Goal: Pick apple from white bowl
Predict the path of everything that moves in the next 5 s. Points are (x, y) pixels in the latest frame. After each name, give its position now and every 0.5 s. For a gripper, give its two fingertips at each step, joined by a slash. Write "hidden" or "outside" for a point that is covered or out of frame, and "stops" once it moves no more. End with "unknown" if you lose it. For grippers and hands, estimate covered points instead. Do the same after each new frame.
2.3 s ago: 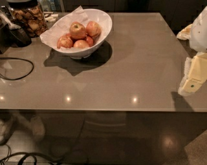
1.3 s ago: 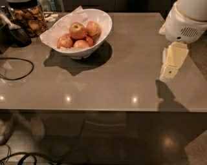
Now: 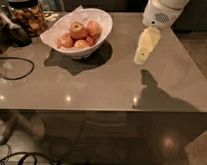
robot gripper with yellow fingers: (137, 63)/(145, 23) (128, 51)/(136, 13) (118, 44)/(126, 9) (108, 39)/(116, 8) (102, 37)/(111, 8) (99, 36)/(107, 7) (93, 33)/(102, 6) (87, 28)/(95, 3) (83, 25)/(90, 2) (81, 26)/(88, 3) (78, 28)/(86, 5)

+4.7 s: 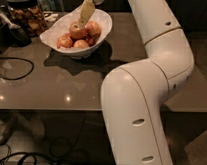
red-yellow apple: (78, 31) (78, 31) (78, 31) (78, 31) (78, 31) (78, 31) (78, 31) (78, 30) (78, 30) (78, 28) (77, 26)
robot gripper with yellow fingers: (80, 27)/(87, 3) (78, 29)/(85, 6) (75, 32)/(83, 9) (75, 34)/(82, 10) (74, 35)/(81, 12) (74, 37)/(81, 14) (74, 39)/(81, 17) (75, 40)/(81, 21) (75, 40)/(81, 24) (76, 37)/(80, 22) (76, 35)/(80, 20)

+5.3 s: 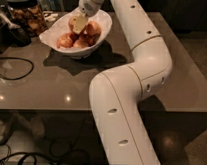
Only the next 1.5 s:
red-yellow apple: (77, 25) (76, 20) (75, 15) (75, 12)
robot gripper with yellow fingers: (76, 33)/(80, 19) (76, 29)/(80, 14) (76, 24)/(80, 9) (76, 21)/(80, 6)

